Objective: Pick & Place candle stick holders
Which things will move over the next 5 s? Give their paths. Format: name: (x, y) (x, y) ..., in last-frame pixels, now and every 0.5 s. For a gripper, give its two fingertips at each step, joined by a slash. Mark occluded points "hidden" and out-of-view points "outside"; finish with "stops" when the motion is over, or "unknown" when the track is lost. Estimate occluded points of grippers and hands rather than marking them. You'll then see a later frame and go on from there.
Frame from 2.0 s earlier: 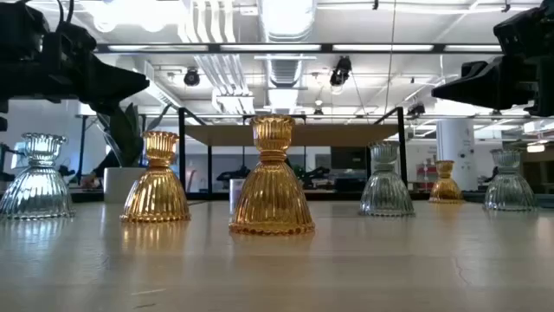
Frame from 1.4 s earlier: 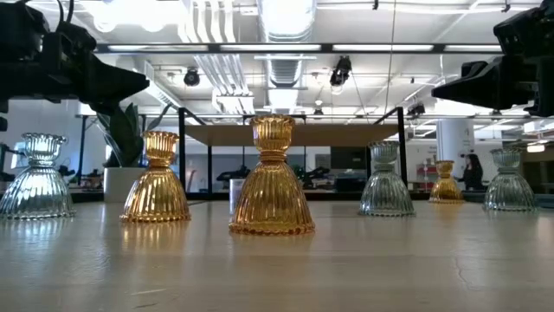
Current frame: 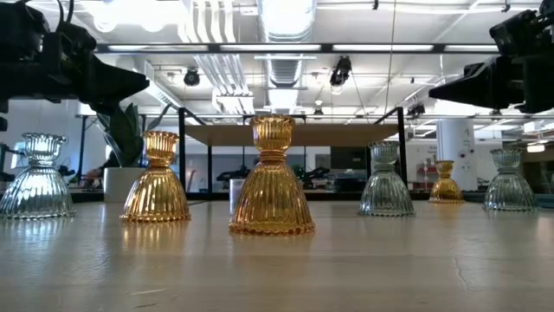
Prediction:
robot's right gripper: (429, 95)/(429, 95) (428, 90)/(428, 90) (427, 75)/(427, 75) (427, 71)/(427, 71) (452, 0)/(452, 0) outside outside (452, 30)/(452, 30) (445, 71)/(445, 71) (436, 102)/(438, 101) (429, 119)/(441, 118)

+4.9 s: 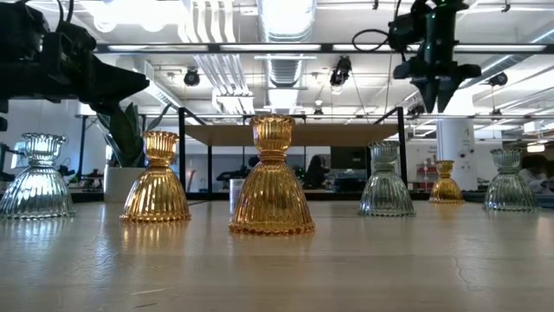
amber glass candlestick holder: (446, 182) (446, 182) (446, 182) (446, 182) (446, 182) (447, 182) (447, 182) (446, 182) (444, 179) (439, 152) (402, 77)
robot's right gripper: (429, 116)/(439, 116) (431, 129)/(446, 127) (431, 142)/(445, 140) (429, 161)/(440, 160) (430, 164)/(440, 163) (431, 161)/(439, 160) (432, 162)/(443, 159) (433, 177)/(442, 174) (437, 169)/(438, 169) (439, 141)/(439, 141) (396, 42)/(396, 43)

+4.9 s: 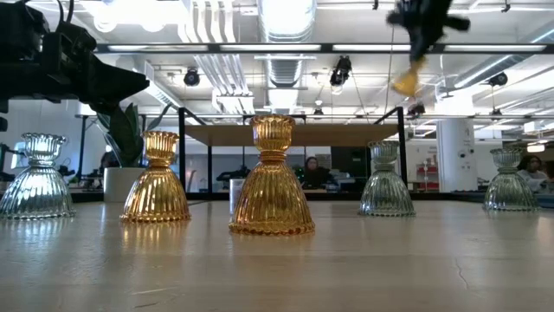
amber glass candlestick holder: (409, 76) (371, 82) (346, 94) (343, 108) (350, 114) (352, 116) (350, 116) (348, 117) stops
robot's right gripper: (408, 59)/(409, 59) (359, 47)/(360, 47) (345, 81)/(345, 82) (343, 95)/(343, 95) (347, 104)/(347, 104) (350, 107)/(351, 107) (348, 107)/(348, 107) (346, 107)/(347, 108) (339, 105)/(343, 107) (342, 85)/(347, 87) (363, 22)/(367, 28)

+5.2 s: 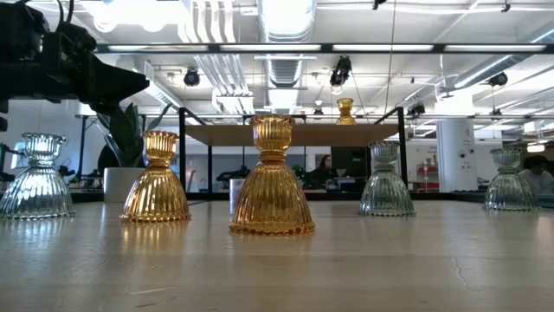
clear glass candlestick holder: (509, 180) (509, 180) (509, 180) (509, 180) (509, 180) (510, 180) (481, 142) (425, 92) (375, 97) (325, 101) (313, 111)
robot's right gripper: outside/(379, 4) (434, 3)/(437, 11) (490, 66)/(498, 71) (486, 119)/(496, 120) (494, 145)/(505, 144) (497, 164)/(504, 164) (485, 128)/(486, 128) (403, 29)/(404, 30) (330, 46)/(330, 46) (317, 85)/(317, 85) (315, 98)/(314, 98)

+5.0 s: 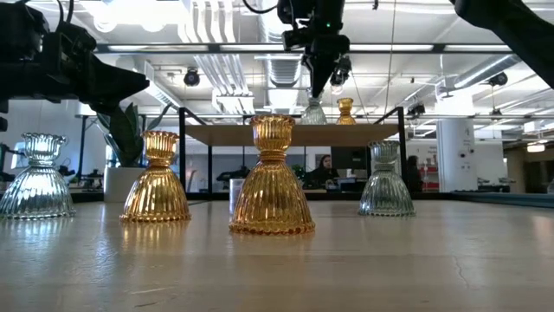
clear glass candlestick holder: (313, 111) (311, 113) (311, 113) (311, 113) (311, 113) (311, 113) (300, 114) (297, 114) stops
robot's right gripper: (315, 98)/(314, 98) (310, 92)/(308, 91) (314, 44)/(317, 47) (322, 53)/(327, 56) (319, 84)/(325, 87) (313, 105)/(320, 106) (300, 109)/(306, 109) (305, 112)/(311, 113) (301, 107)/(307, 108) (301, 106)/(307, 107) (297, 102)/(302, 103)

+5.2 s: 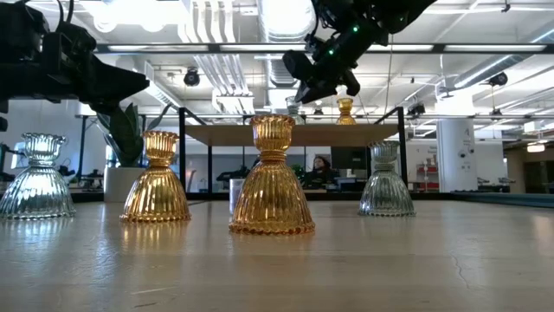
robot's left gripper: (147, 92)/(144, 88) (147, 92)/(144, 88) (147, 92)/(144, 88) (147, 92)/(144, 88) (127, 105)/(133, 104) (127, 105)/(133, 103) (128, 103)/(134, 101) (144, 76)/(147, 69) (146, 29)/(143, 22) (175, 27)/(172, 19) (135, 58)/(129, 53)
robot's right gripper: (295, 101)/(301, 102) (297, 101)/(301, 102) (299, 101)/(303, 102) (321, 58)/(325, 60) (389, 35)/(389, 36) (464, 14)/(464, 14) outside outside stops

